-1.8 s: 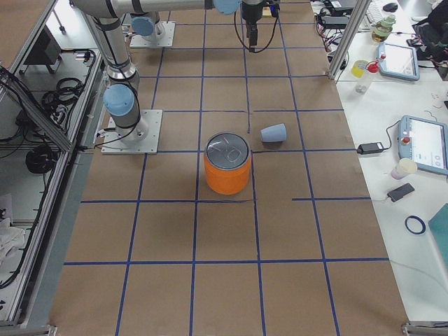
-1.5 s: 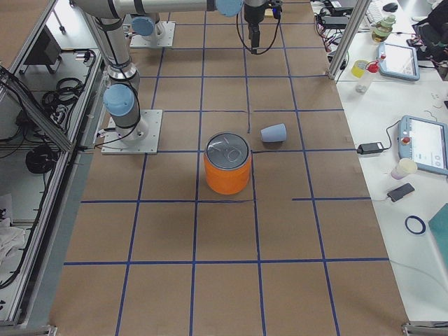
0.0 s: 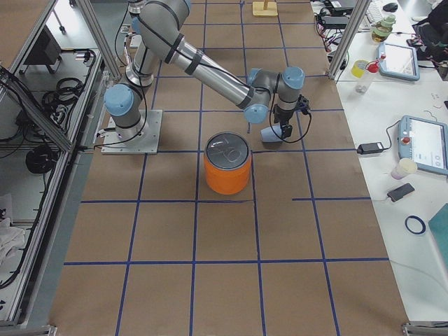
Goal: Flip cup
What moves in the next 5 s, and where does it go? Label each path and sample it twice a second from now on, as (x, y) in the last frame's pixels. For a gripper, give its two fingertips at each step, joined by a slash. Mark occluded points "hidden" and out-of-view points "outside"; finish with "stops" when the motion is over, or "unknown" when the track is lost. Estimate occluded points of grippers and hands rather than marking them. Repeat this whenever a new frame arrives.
light blue cup: (274, 133) (274, 132) (274, 131) (272, 114) (268, 84) (260, 74) (252, 64) stops
robot's right gripper: (277, 122)/(283, 137) (274, 129)/(280, 143) (275, 129)/(280, 142) (275, 105)/(283, 117) (263, 76)/(274, 83) (249, 62)/(261, 66) (245, 63)/(258, 63) (244, 66)/(257, 64) (244, 67)/(258, 64) (244, 63)/(260, 60) (245, 46)/(262, 42)

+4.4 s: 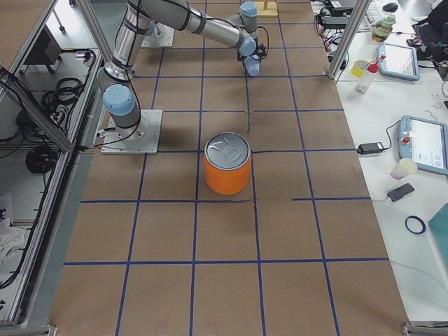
robot's left gripper: outside outside outside outside (247, 13)/(248, 15) (251, 31)/(254, 31) (249, 48)/(255, 48) (246, 56)/(253, 56) (252, 58)/(258, 58) (257, 60)/(260, 60) (260, 58)/(261, 58)
robot's right gripper: (244, 65)/(259, 62) (246, 50)/(262, 46) (237, 33)/(256, 30) (238, 29)/(257, 31) (247, 26)/(258, 34) (246, 25)/(250, 38) (246, 31)/(247, 44) (249, 33)/(250, 47) (250, 34)/(251, 47) (252, 35)/(253, 49) (254, 34)/(255, 48)

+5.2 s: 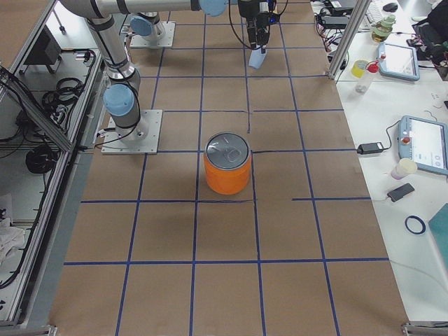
light blue cup: (258, 58) (263, 41) (268, 26) (270, 25) (272, 24) (274, 24) (272, 26) stops
robot's left gripper: (263, 54)/(264, 54) (269, 40)/(270, 41) (273, 23)/(273, 24) (274, 19)/(274, 20) (276, 23)/(276, 24) (276, 25)/(276, 26) (274, 27)/(274, 27) (274, 24)/(274, 28) (272, 12)/(271, 21) outside/(257, 5) outside

